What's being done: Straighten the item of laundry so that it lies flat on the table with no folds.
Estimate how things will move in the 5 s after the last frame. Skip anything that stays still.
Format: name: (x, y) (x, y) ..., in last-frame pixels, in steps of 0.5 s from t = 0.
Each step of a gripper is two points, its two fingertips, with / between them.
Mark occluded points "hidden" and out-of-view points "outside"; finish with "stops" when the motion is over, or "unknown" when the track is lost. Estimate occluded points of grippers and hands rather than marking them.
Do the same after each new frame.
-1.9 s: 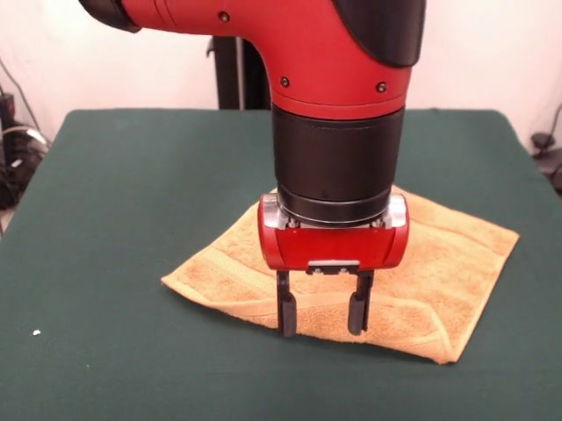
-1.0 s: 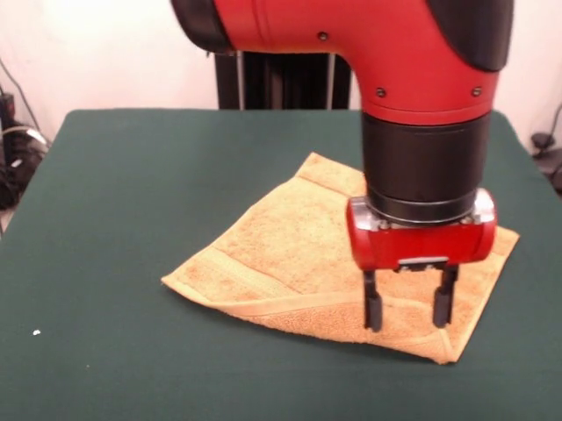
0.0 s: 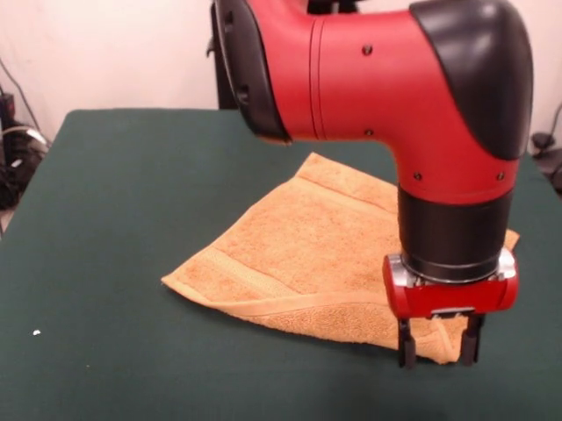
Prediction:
gripper: (466, 362)/(420, 364) (444, 351)/(402, 352) (435, 317)/(396, 319) (438, 292)/(397, 293) (400, 314)/(357, 314) (383, 336)/(342, 334) (381, 332)/(342, 330) (389, 312)/(351, 311) (392, 302)/(353, 301) (390, 312)/(351, 311) (386, 325)/(348, 323)

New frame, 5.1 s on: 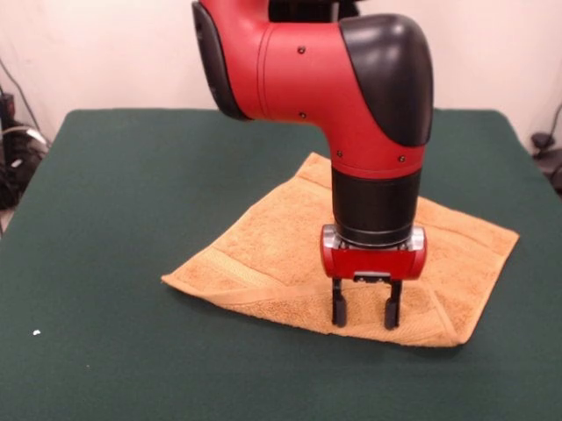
gripper: (386, 326)/(348, 324) (389, 331)/(351, 328) (371, 336)/(366, 335) (374, 334)/(374, 334) (404, 326)/(404, 326) (439, 288)/(439, 288) (432, 283)/(432, 283) (416, 274)/(416, 274) (405, 260)/(405, 260) (382, 262)/(381, 262) (396, 265)/(361, 261)

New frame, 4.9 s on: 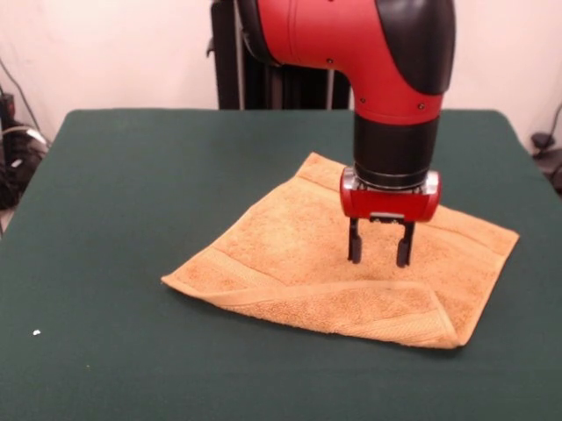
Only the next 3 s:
gripper: (396, 265)/(360, 261) (396, 268)/(360, 264) (395, 284)/(360, 280) (396, 288)/(361, 283) (396, 290)/(361, 286) (402, 289)/(366, 284) (434, 294)/(397, 290)

